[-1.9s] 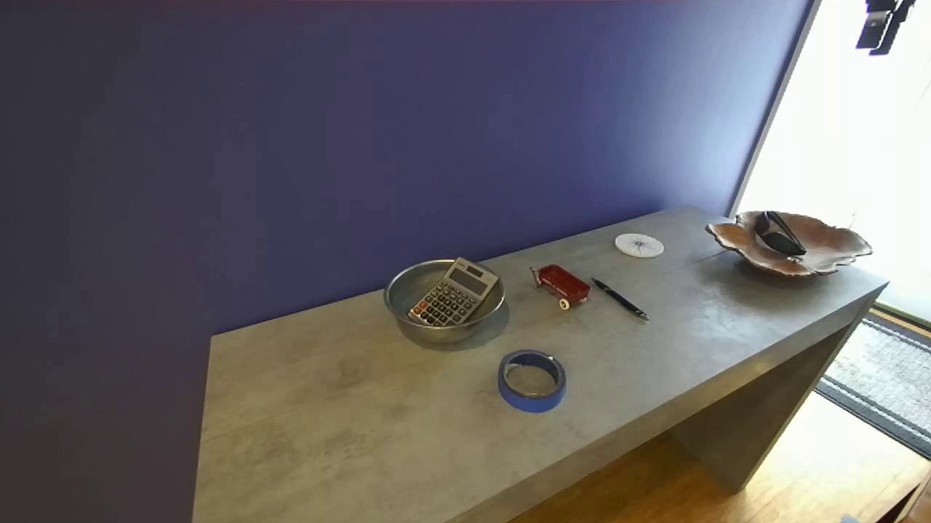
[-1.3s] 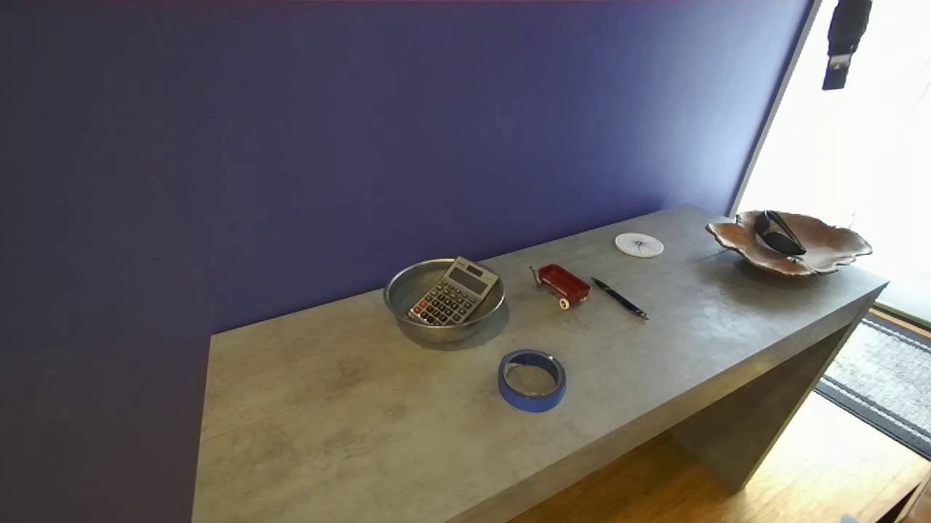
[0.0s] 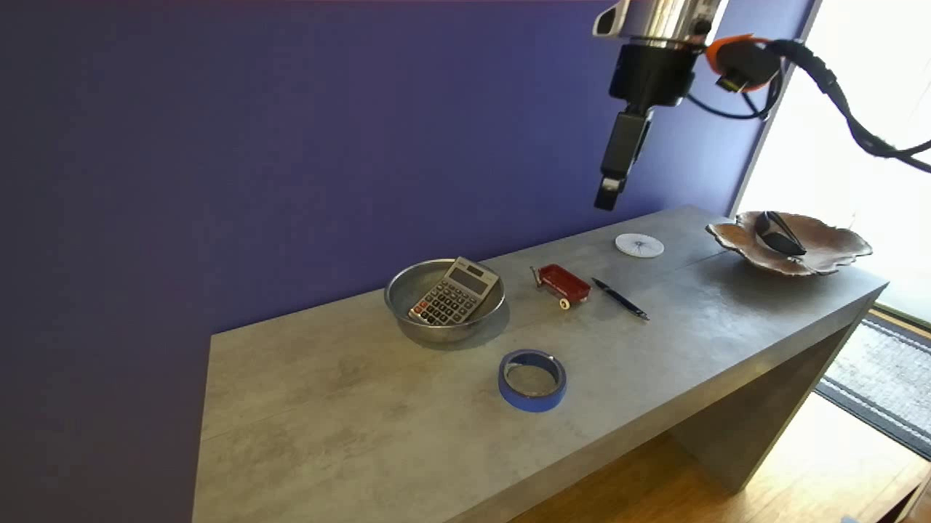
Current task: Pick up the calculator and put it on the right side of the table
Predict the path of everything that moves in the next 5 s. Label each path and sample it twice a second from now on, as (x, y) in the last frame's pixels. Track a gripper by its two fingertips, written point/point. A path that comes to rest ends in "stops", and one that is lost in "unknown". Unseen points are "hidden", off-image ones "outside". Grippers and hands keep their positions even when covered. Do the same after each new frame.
gripper: (612, 191)/(601, 207) (561, 219)/(545, 229) (522, 224)/(497, 229) (502, 238)/(476, 240) (497, 236)/(470, 237) (483, 242)/(459, 246) (468, 254)/(443, 257) (463, 258)/(439, 261) (463, 266)/(439, 268) stops

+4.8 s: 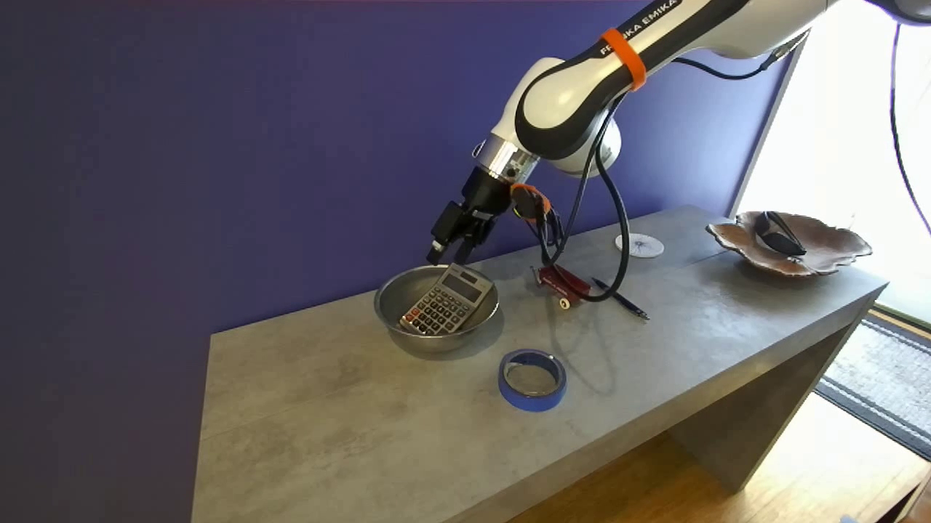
grey calculator: (445, 304) (444, 305) (444, 305) (444, 305) (444, 305) (444, 305) (442, 308) (441, 309) (443, 301) (452, 285) (461, 296)
metal bowl: (436, 308) (435, 309) (435, 309) (435, 309) (435, 309) (435, 310) (432, 312) (429, 312) (430, 305) (439, 289) (445, 299)
gripper: (458, 263)/(433, 264) (455, 265)/(430, 265) (453, 265)/(428, 265) (449, 256)/(424, 257) (454, 259)/(433, 261) (455, 262)/(439, 264) (457, 271)/(447, 273) (454, 270)/(448, 271) (453, 261)/(447, 261) (460, 242)/(454, 244) (483, 261)/(474, 263)

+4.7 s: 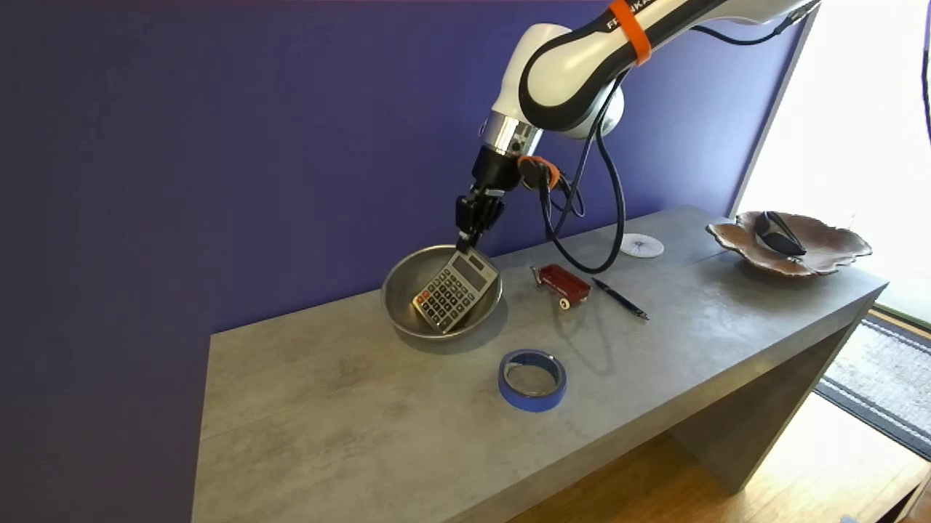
gripper: (468, 250)/(462, 251) (487, 262)/(473, 266) (480, 239)/(447, 246) (510, 240)/(468, 240) (522, 248)/(477, 246) (540, 267)/(489, 264) (528, 274)/(478, 269) (507, 281)/(456, 275) (497, 284)/(448, 280) (493, 286)/(447, 283) (475, 296)/(452, 294)

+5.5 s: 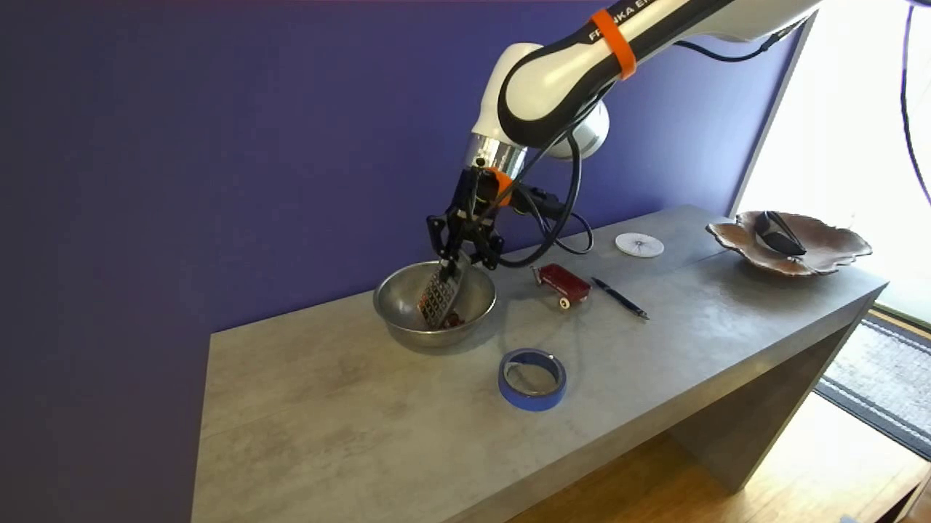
grey calculator: (442, 293) (452, 251) (505, 243) (510, 230) (551, 200) (621, 213) (643, 217) (653, 220) (648, 219) (633, 228) (615, 243)
gripper: (453, 283)/(445, 282) (462, 243)/(454, 239) (511, 238)/(504, 236) (517, 229)/(510, 225) (556, 195)/(550, 190) (633, 212)/(628, 209) (648, 217)/(643, 214) (659, 218)/(656, 214) (651, 218)/(648, 214) (653, 222)/(648, 218) (660, 220)/(639, 208)

